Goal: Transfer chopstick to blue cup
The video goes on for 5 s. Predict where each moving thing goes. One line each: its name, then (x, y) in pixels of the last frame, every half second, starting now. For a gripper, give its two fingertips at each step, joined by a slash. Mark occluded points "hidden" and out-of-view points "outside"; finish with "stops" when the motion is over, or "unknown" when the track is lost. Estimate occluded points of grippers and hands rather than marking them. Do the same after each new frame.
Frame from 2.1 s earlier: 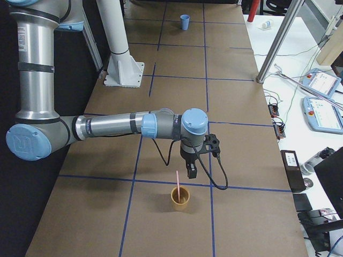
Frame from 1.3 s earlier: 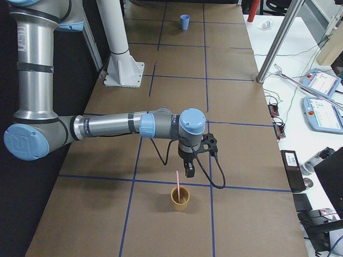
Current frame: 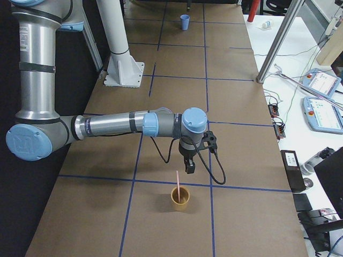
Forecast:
blue cup: (185, 22) (185, 22) (185, 22) (187, 36) (189, 49) (189, 58) (189, 66) (190, 71) stops
left gripper: (190, 173)/(189, 171) (191, 173)/(190, 171) (192, 172)/(191, 170) (193, 171)/(192, 169) (194, 171)/(192, 169) (194, 171)/(193, 168) (194, 170)/(193, 168) (194, 170)/(193, 168) (191, 172)/(191, 170) (184, 176)/(185, 173) (178, 180)/(179, 177)
right gripper: (189, 11)/(188, 10) (187, 15)/(186, 13) (185, 18)/(185, 16) (187, 32)/(187, 30) (189, 44)/(188, 42) (189, 53)/(188, 51) (189, 62)/(188, 60) (189, 66)/(188, 63) (191, 61)/(189, 58) (193, 49)/(190, 46) (195, 39)/(191, 36)

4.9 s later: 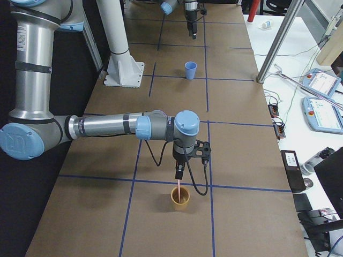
pink chopstick: (179, 188) (179, 189) (179, 190) (179, 191) (179, 191) (181, 188) (186, 181) (189, 161) (191, 129) (193, 97) (195, 75)
tan cup: (180, 199) (180, 199) (180, 199) (180, 199) (180, 199) (182, 197) (188, 194) (191, 192) stops
left gripper: (178, 179)/(180, 177) (175, 184)/(177, 181) (171, 189)/(174, 185) (170, 190)/(173, 186) (169, 189)/(172, 186) (169, 185)/(172, 183) (170, 178)/(173, 175) (173, 158)/(176, 154) (179, 125)/(181, 123) (184, 93)/(186, 91) (188, 69)/(190, 68)
right gripper: (195, 39)/(191, 36) (194, 39)/(190, 36) (194, 38)/(190, 35) (194, 38)/(190, 35) (193, 38)/(189, 35) (193, 38)/(189, 35) (193, 38)/(189, 35) (193, 37)/(189, 34) (195, 35)/(190, 32) (196, 32)/(191, 30) (196, 31)/(192, 28)

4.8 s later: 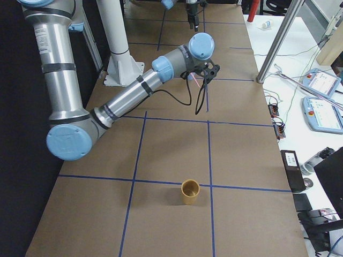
pink chopstick: (195, 79) (195, 69) (195, 58) (193, 58) (191, 61) (190, 63) (189, 65) (187, 64) (185, 64) stops
left gripper: (187, 74)/(189, 73) (190, 62)/(192, 61) (192, 50)/(194, 50) (192, 49)/(194, 49) (190, 53)/(192, 52) (188, 56)/(191, 55) (189, 66)/(192, 65) (195, 89)/(197, 87) (201, 112)/(202, 110) (203, 136)/(204, 133) (198, 161)/(198, 158)
right gripper: (196, 31)/(192, 28) (197, 31)/(192, 28) (198, 31)/(193, 28) (198, 31)/(193, 29) (198, 31)/(193, 29) (198, 31)/(193, 29) (197, 29)/(193, 27) (195, 22)/(192, 20) (193, 15)/(192, 13) (192, 10)/(191, 9) outside

